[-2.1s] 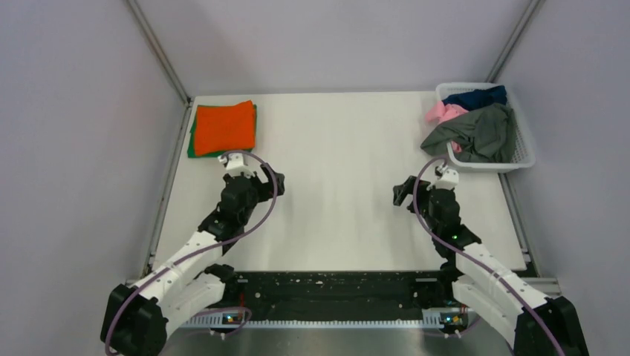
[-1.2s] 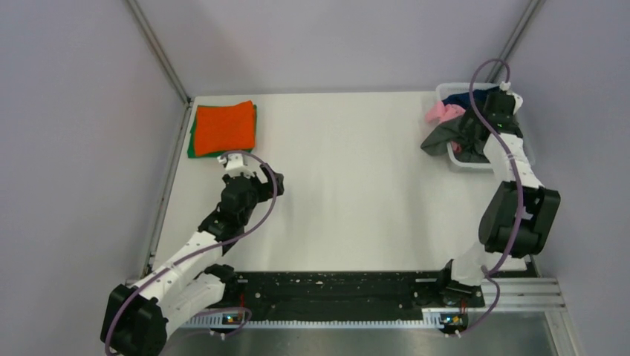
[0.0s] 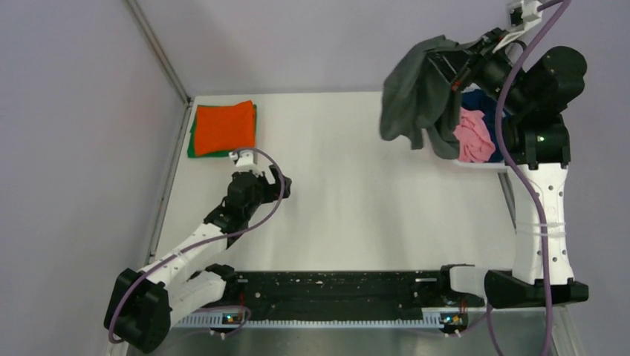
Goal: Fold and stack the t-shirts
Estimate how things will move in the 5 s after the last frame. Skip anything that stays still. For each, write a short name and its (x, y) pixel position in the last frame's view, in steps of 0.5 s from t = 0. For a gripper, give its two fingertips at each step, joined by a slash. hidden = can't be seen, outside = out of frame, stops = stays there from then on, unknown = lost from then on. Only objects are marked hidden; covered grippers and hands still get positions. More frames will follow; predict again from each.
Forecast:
dark grey t-shirt: (423, 95) (324, 139) (342, 190) (343, 191) (343, 191) (343, 191) (344, 189) (341, 185) (342, 170) (344, 164) (342, 186)
robot's left gripper: (265, 184)/(290, 180) (250, 179)/(274, 170) (255, 205)/(277, 191) (324, 220)/(344, 219) (335, 223)/(347, 224) (335, 219)/(335, 219) (323, 218)/(323, 218) (300, 180)/(300, 180) (225, 136)/(225, 136) (177, 105)/(177, 105) (252, 91)/(252, 91)
robot's right gripper: (427, 50)/(428, 50) (347, 72)/(347, 72) (402, 168)/(430, 177) (366, 198)/(390, 202) (365, 200)/(389, 204) (350, 215)/(370, 216) (353, 213)/(353, 213) (402, 170)/(403, 170) (460, 106)/(461, 106) (498, 86)/(498, 86) (418, 86)/(419, 87)

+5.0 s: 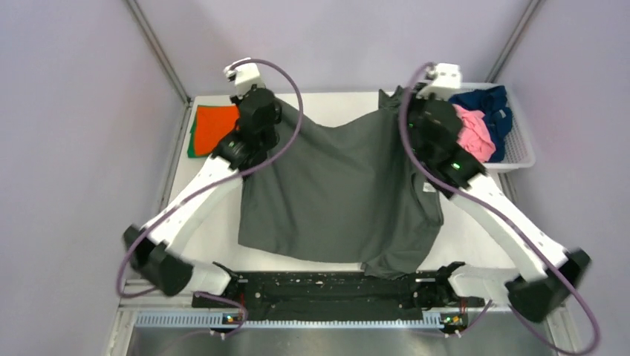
robot's left gripper: (253, 95)/(253, 95) (250, 136)/(273, 128) (267, 136)/(290, 127) (273, 161)/(295, 152) (270, 162)/(292, 153) (266, 163)/(288, 153) (270, 148)/(292, 138) (259, 156)/(283, 144) (242, 236)/(259, 222) (249, 238)/(256, 231) (254, 227)/(254, 227)
robot's right gripper: (412, 91)/(412, 91) (373, 124)/(399, 126) (376, 118)/(401, 123) (363, 123)/(385, 126) (358, 121)/(380, 120) (383, 120)/(404, 127) (388, 106)/(407, 116) (380, 119)/(406, 122) (398, 175)/(425, 184) (400, 180)/(426, 189) (372, 225)/(399, 219)

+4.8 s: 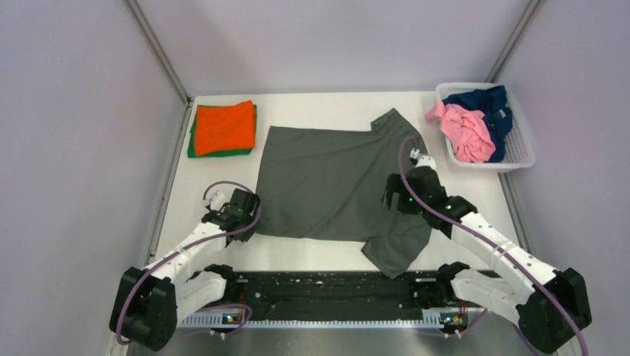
dark grey t-shirt: (350, 189) (350, 189) (349, 189) (347, 190) (346, 184) (345, 176) (345, 173) (345, 173) (345, 173) (344, 176) (344, 196)
robot's left gripper: (252, 231)/(255, 228) (254, 226)/(254, 226) (253, 227)/(253, 227) (248, 231)/(248, 231) (253, 212)/(253, 212) (256, 187)/(256, 187) (244, 182)/(263, 162) (263, 188)/(284, 172) (263, 189)/(284, 173) (271, 188)/(291, 173) (264, 221)/(284, 205)
robot's right gripper: (383, 199)/(411, 202) (375, 258)/(394, 250) (385, 267)/(393, 264) (396, 267)/(396, 267) (394, 208)/(395, 208) (394, 184)/(394, 184) (380, 164)/(407, 164) (384, 172)/(411, 177) (392, 162)/(420, 163) (367, 188)/(392, 190) (366, 224)/(392, 225)

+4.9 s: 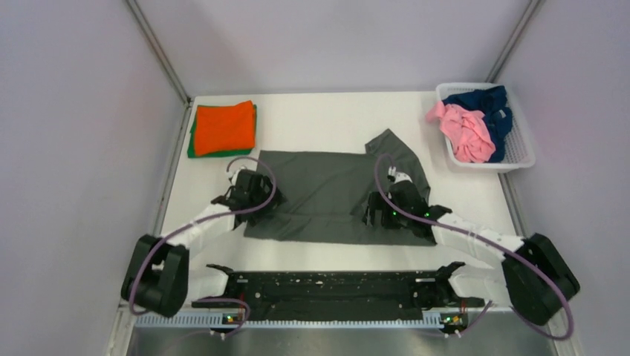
dark grey t-shirt: (344, 195) (344, 204) (344, 207) (344, 207) (344, 207) (344, 207) (342, 212) (340, 220) stops
robot's left gripper: (265, 215)/(285, 199) (248, 211)/(270, 194) (242, 165)/(261, 154) (248, 171)/(260, 164) (257, 167)/(257, 166) (256, 170)/(256, 170) (257, 171)/(257, 171) (253, 193)/(253, 193) (248, 207)/(251, 205) (242, 203)/(265, 186) (273, 217)/(296, 205)
robot's right gripper: (364, 219)/(389, 220) (375, 197)/(403, 199) (367, 133)/(393, 133) (365, 140)/(389, 139) (366, 144)/(384, 144) (379, 146)/(380, 146) (390, 153)/(390, 153) (396, 183)/(396, 183) (396, 217)/(402, 218) (378, 216)/(403, 221) (376, 199)/(399, 210)

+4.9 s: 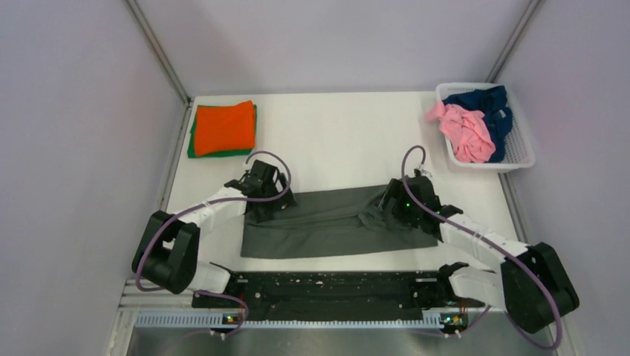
dark grey t-shirt: (341, 221) (336, 198) (342, 181) (343, 181) (343, 181) (343, 181) (343, 184) (341, 186) (343, 175) (345, 166) (345, 164)
robot's left gripper: (272, 216)/(296, 204) (293, 226)/(316, 212) (329, 223)/(353, 213) (303, 218)/(330, 209) (292, 241)/(309, 235) (304, 244)/(304, 244) (302, 246)/(302, 246) (293, 248)/(293, 248) (308, 202)/(308, 202) (315, 160)/(315, 160) (318, 156)/(319, 156)
robot's right gripper: (377, 205)/(400, 216) (351, 144)/(373, 152) (313, 114)/(332, 118) (324, 100)/(348, 101) (345, 207)/(369, 200) (343, 253)/(360, 238) (348, 263)/(356, 254) (347, 266)/(347, 265) (358, 218)/(358, 217) (366, 180)/(366, 179) (370, 172)/(371, 172)

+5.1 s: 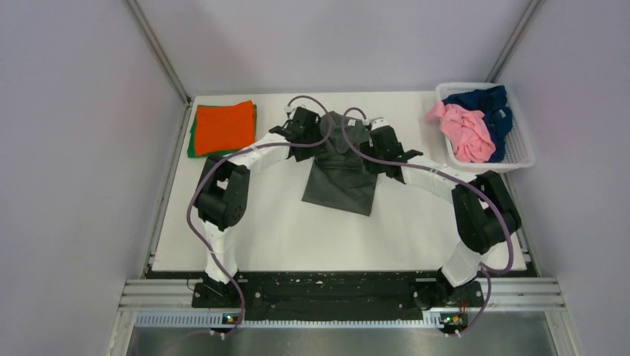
dark grey t-shirt: (345, 163) (345, 163) (345, 163) (345, 163) (345, 163) (345, 163) (345, 165) (339, 177) (324, 205) (325, 206) (327, 201)
robot's left gripper: (309, 156)/(324, 151) (286, 182)/(309, 171) (269, 223)/(291, 210) (274, 223)/(295, 210) (301, 201)/(312, 195) (312, 196)/(312, 196) (308, 199)/(308, 199) (300, 206)/(300, 206) (279, 209)/(279, 209) (293, 185)/(293, 185) (305, 165)/(305, 165)
robot's right gripper: (367, 166)/(381, 163) (349, 171)/(373, 164) (318, 179)/(339, 168) (345, 151)/(369, 144) (366, 183)/(390, 184) (366, 196)/(387, 195) (359, 219)/(372, 215) (355, 223)/(356, 222) (339, 248)/(339, 248) (352, 219)/(353, 219) (357, 197)/(357, 197)

